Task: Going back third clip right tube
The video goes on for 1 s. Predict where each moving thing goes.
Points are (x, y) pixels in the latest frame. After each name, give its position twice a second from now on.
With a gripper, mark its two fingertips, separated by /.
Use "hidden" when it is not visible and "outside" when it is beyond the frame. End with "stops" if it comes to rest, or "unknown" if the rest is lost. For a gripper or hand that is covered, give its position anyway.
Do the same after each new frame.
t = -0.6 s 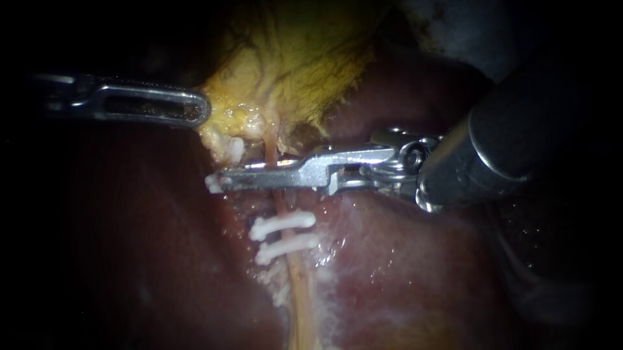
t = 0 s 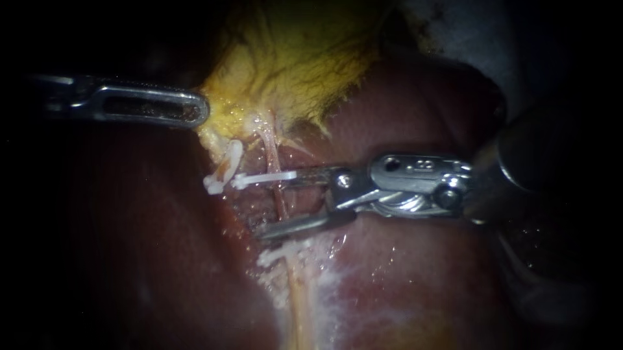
white surgical clip: (265, 179) (266, 179) (280, 179)
left gripper: (208, 105)/(206, 115) (207, 105)/(205, 115) (228, 109)/(226, 119)
right gripper: (267, 176)/(258, 236) (348, 163)/(345, 233) (378, 163)/(379, 236)

